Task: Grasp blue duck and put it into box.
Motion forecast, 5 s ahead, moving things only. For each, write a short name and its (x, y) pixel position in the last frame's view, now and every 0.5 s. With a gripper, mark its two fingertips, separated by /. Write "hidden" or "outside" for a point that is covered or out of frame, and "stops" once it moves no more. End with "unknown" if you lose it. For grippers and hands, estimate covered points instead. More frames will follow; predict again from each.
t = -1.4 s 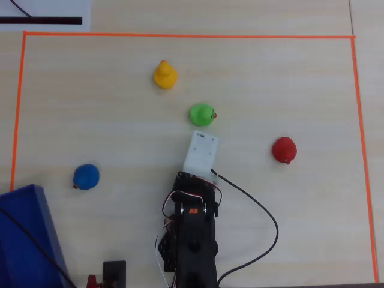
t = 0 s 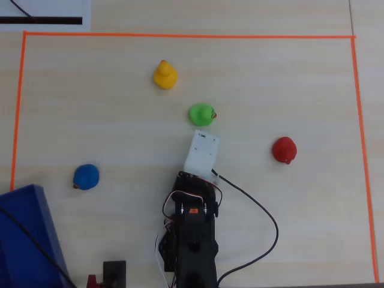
gripper: (192, 177)/(192, 177) (192, 177)/(192, 177) (192, 177)/(192, 177) (163, 170)/(148, 168) (98, 177)/(71, 183) (88, 178)/(61, 183) (93, 180)/(69, 184) (95, 176)/(91, 176) (66, 172)/(60, 173) (31, 198)/(26, 199) (6, 218)/outside

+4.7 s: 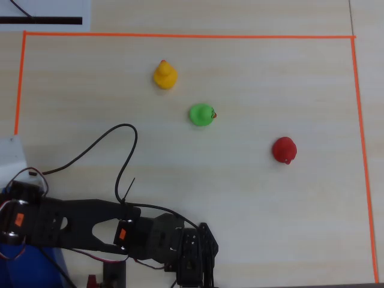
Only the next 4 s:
gripper: (18, 203)/(12, 205) outside outside outside outside (57, 105)/(57, 105) (152, 116)/(152, 116) (191, 154)/(191, 154) (192, 177)/(191, 176)

